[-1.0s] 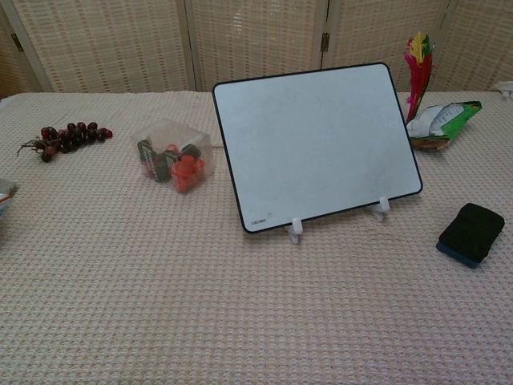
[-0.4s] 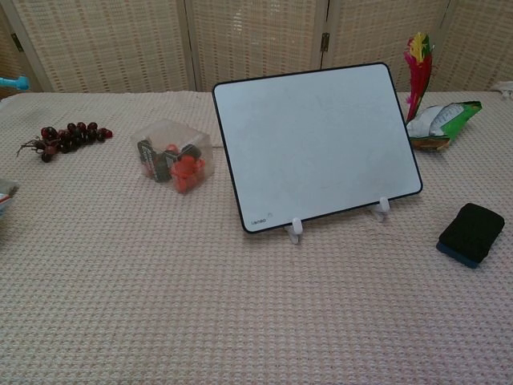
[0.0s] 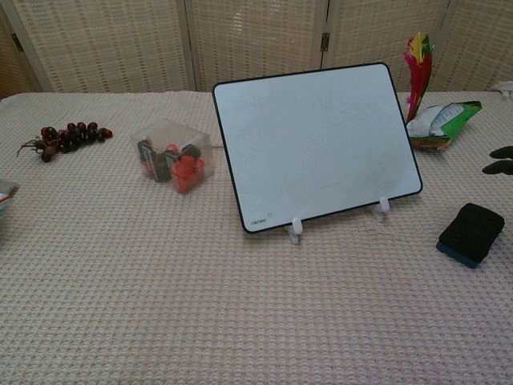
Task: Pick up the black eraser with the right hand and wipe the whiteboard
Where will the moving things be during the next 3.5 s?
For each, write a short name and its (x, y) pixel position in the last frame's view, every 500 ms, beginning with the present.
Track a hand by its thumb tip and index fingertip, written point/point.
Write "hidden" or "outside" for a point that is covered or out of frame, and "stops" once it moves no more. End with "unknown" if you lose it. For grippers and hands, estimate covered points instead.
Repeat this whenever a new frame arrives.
black eraser with blue base: (471, 235) (471, 235) (471, 235) (465, 229) (424, 180) (375, 139) (354, 132) (347, 135)
right robot hand: (511, 229)/(483, 171) (511, 250)/(452, 196) (495, 250)/(450, 214) (485, 237)/(448, 210) (441, 192)/(413, 159) (392, 148)/(370, 116) (370, 140)/(350, 110) (366, 144)/(330, 79)

